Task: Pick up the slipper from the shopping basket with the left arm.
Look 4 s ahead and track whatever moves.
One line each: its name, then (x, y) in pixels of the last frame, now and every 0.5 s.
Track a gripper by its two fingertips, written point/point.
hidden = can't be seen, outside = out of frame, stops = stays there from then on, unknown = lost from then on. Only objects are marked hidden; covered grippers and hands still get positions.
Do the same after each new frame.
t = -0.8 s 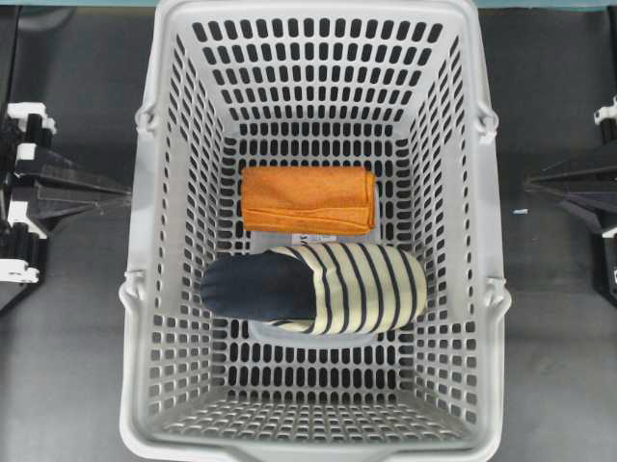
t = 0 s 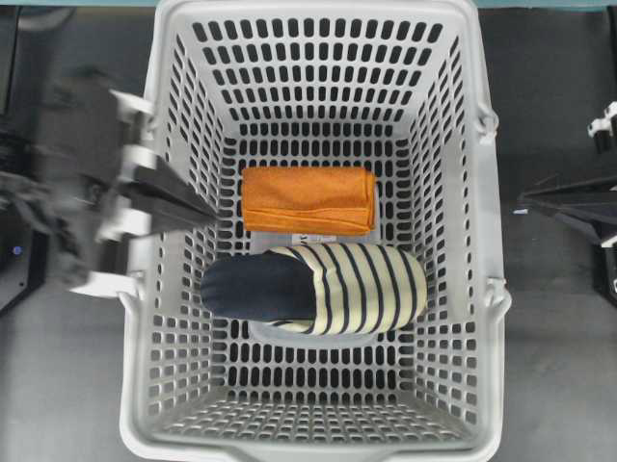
striped slipper with navy insole: (316, 289) (316, 289) (316, 289) (315, 290) (314, 291) (319, 281) (324, 273) stops
robot's left gripper: (220, 213)/(219, 220) (316, 245)/(315, 259) (349, 250)/(350, 328) (341, 265)/(340, 334) (345, 286)/(345, 296) (360, 261)/(358, 274) (370, 258)/(367, 272) stops

